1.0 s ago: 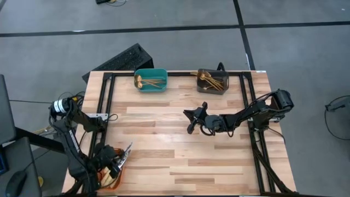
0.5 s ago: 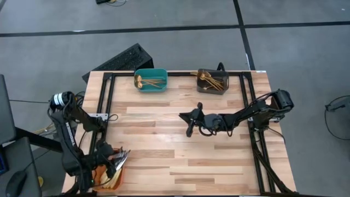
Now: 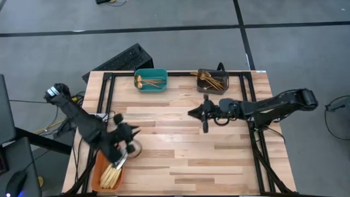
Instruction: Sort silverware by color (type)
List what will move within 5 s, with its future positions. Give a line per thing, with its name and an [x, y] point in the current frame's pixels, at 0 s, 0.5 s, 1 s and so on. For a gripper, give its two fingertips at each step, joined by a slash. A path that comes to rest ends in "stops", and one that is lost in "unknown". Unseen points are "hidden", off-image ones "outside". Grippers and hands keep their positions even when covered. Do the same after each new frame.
robot's left gripper: [137, 128]/[139, 131] [154, 109]/[154, 109] [141, 97]/[141, 97] [137, 102]/[137, 102] [131, 101]/[131, 101] [132, 104]/[132, 104] [135, 107]/[135, 107] [136, 110]/[136, 110] [136, 113]/[136, 113] [137, 120]/[137, 120] [139, 122]/[139, 122]
robot's right gripper: [186, 115]/[187, 113] [192, 104]/[192, 103] [202, 97]/[202, 95] [207, 112]/[207, 110] [215, 109]/[216, 107] [218, 112]/[217, 110] [220, 111]/[220, 110] [218, 113]/[218, 111] stops

